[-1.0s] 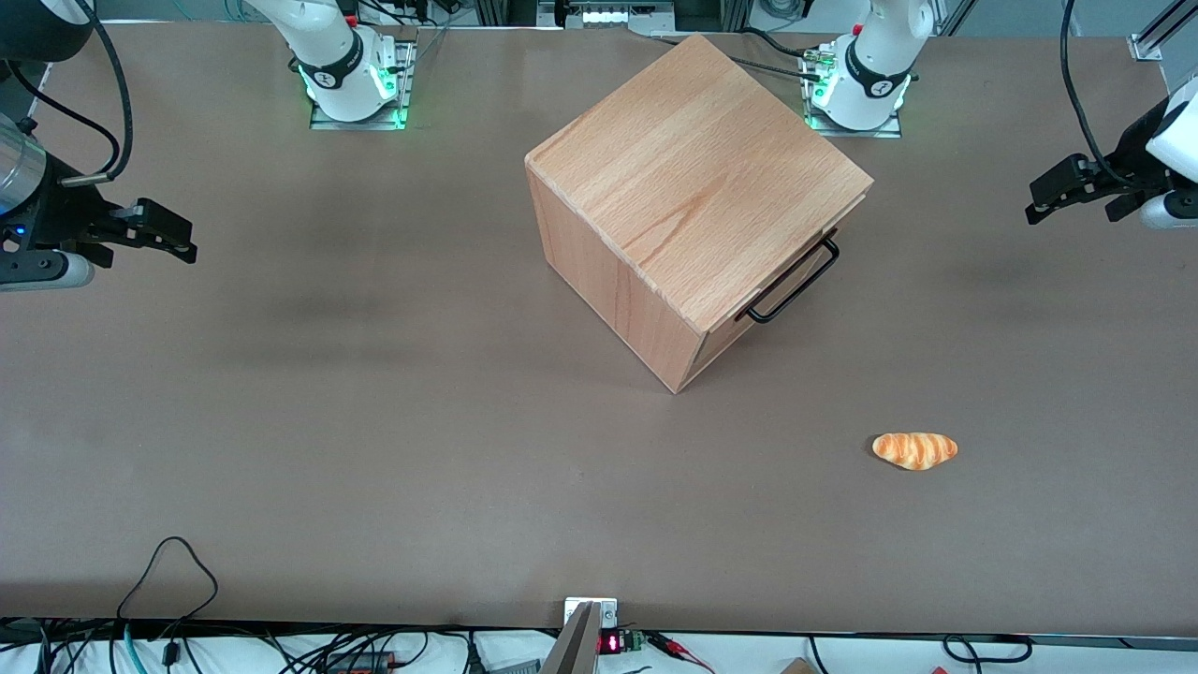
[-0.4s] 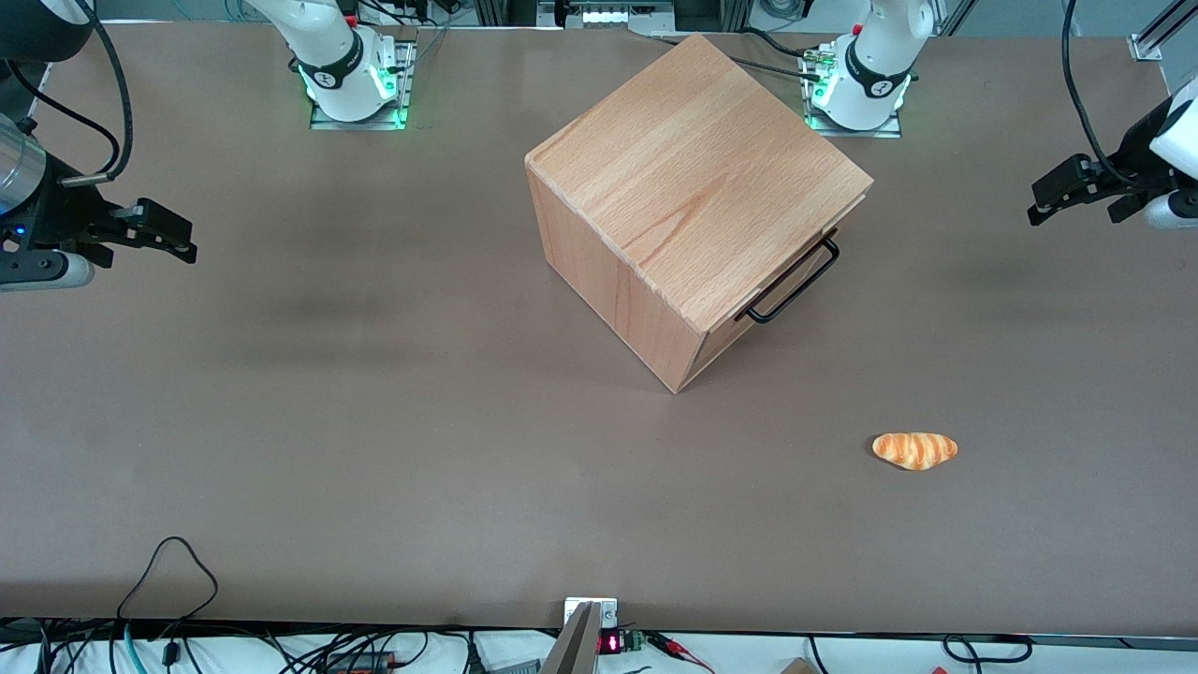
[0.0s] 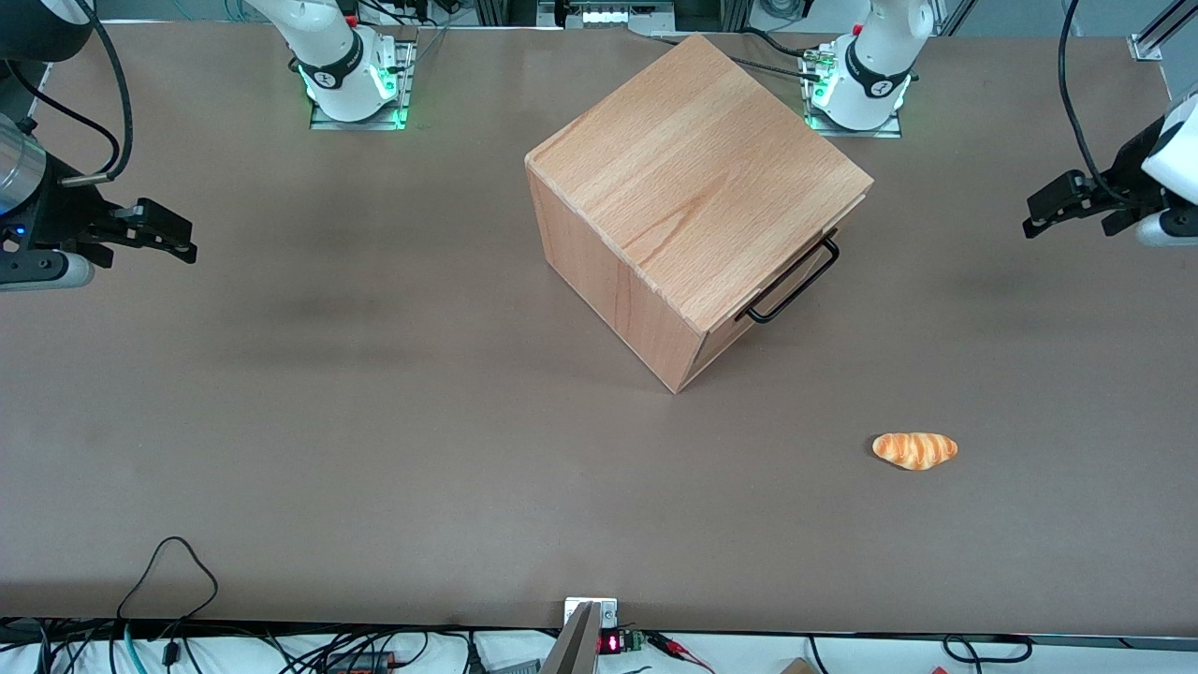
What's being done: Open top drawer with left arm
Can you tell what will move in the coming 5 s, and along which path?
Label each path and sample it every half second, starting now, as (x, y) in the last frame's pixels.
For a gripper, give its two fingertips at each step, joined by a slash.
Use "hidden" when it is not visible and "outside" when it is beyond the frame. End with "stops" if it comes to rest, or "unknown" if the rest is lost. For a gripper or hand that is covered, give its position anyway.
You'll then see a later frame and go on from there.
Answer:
wooden top drawer with black handle: (719, 225) (719, 225) (719, 225) (719, 225) (719, 225) (719, 225) (723, 228) (755, 258) (787, 287) (819, 315) (832, 326)
gripper: (1030, 230)/(1104, 228) (977, 280)/(1046, 289) (876, 286)/(932, 317) (827, 278)/(872, 320) (804, 280)/(844, 322) (793, 281)/(832, 324) (792, 288)/(829, 332) (830, 308)/(870, 348) (879, 347)/(928, 382) (914, 368)/(968, 400) (942, 382)/(1000, 413)

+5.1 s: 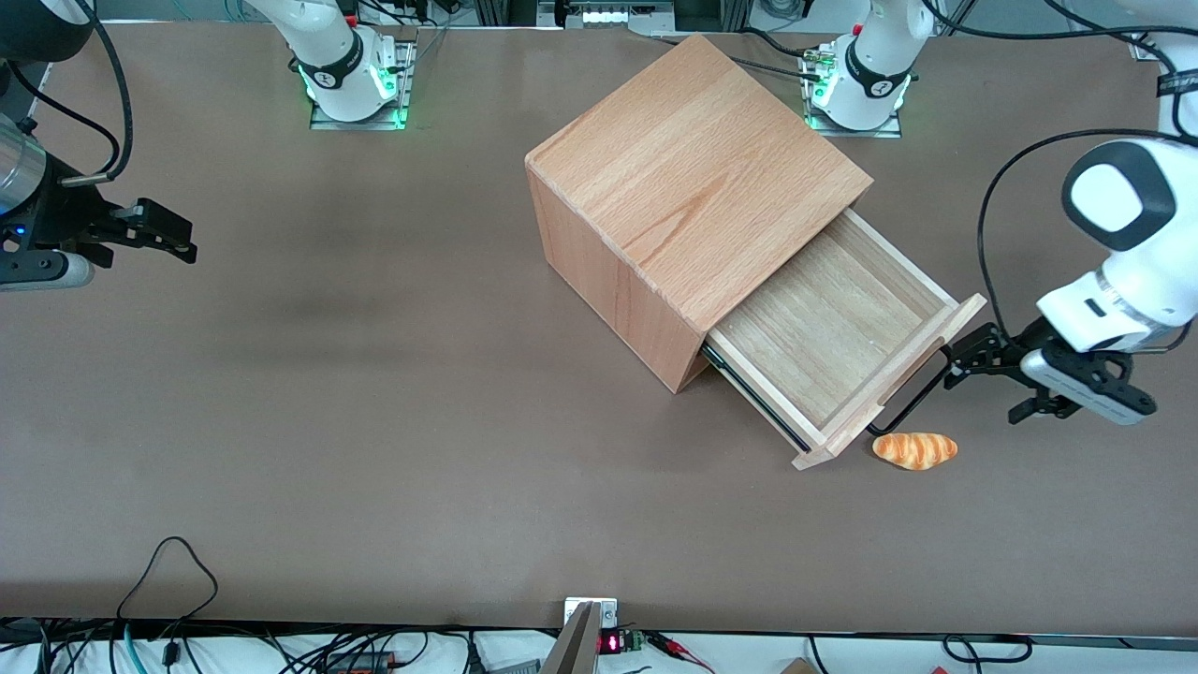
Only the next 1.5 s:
gripper: (948, 383)/(1007, 414) (964, 348)/(1026, 380) (1015, 257)/(1088, 280) (1021, 211)/(1097, 223)

